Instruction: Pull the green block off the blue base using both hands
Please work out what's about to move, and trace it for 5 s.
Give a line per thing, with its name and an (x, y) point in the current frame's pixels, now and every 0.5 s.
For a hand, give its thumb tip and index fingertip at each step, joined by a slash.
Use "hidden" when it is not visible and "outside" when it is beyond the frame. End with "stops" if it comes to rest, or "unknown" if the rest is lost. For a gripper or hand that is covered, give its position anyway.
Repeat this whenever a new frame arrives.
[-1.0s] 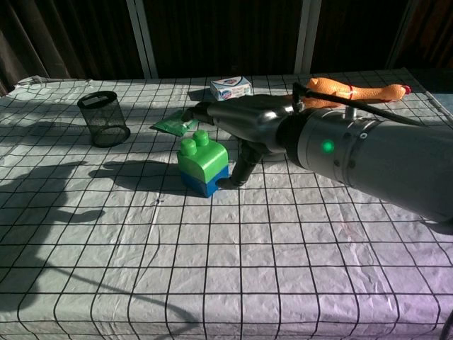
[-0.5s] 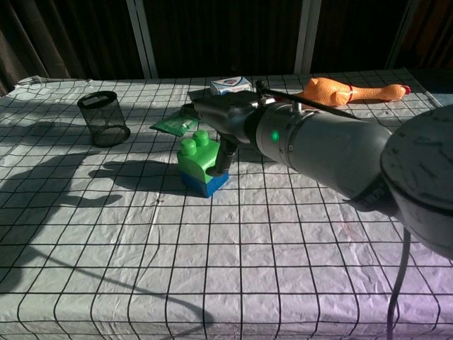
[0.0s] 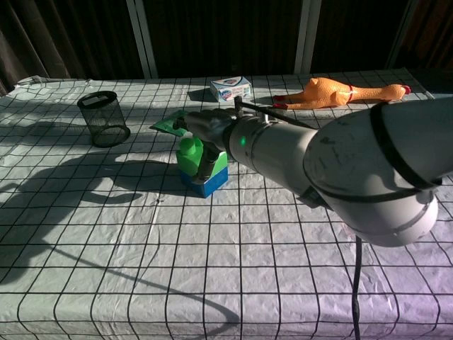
green toy block: (202, 157) (203, 154) (211, 146) (210, 141) (197, 123) (185, 86) (122, 86) (108, 88) (107, 88) (114, 73) (134, 47)
blue toy block: (204, 177) (206, 174) (213, 166) (212, 161) (197, 147) (183, 125) (118, 128) (107, 130) (109, 130) (106, 122) (82, 103)
left robot hand: outside outside outside outside outside (0, 152)/(21, 89) (76, 146)/(94, 84) (92, 146)/(93, 100) (93, 138)/(97, 103) (87, 126)/(93, 96) (59, 106)/(69, 75)
right robot hand: (193, 181)/(174, 126) (196, 174)/(183, 119) (217, 162)/(205, 112) (218, 159)/(212, 121) (207, 144)/(196, 98) (200, 113)/(197, 64) (137, 115)/(136, 62) (120, 118)/(121, 67) (119, 117)/(122, 66) (126, 103)/(130, 51) (147, 76)/(151, 25)

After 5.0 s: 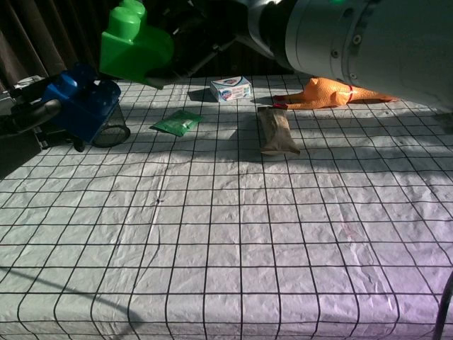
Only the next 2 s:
green toy block: (134, 47) (258, 103) (290, 172) (294, 179) (294, 180)
blue toy block: (82, 103) (40, 136) (57, 193) (59, 201) (54, 208)
left robot hand: (59, 106)/(69, 75) (29, 147)/(45, 104) (54, 205)/(71, 170) (38, 208)/(62, 161) (9, 206)/(38, 139)
right robot hand: (147, 76)/(151, 25) (270, 125)/(262, 78) (301, 188)/(285, 148) (344, 181)/(314, 133) (399, 161)/(355, 98)

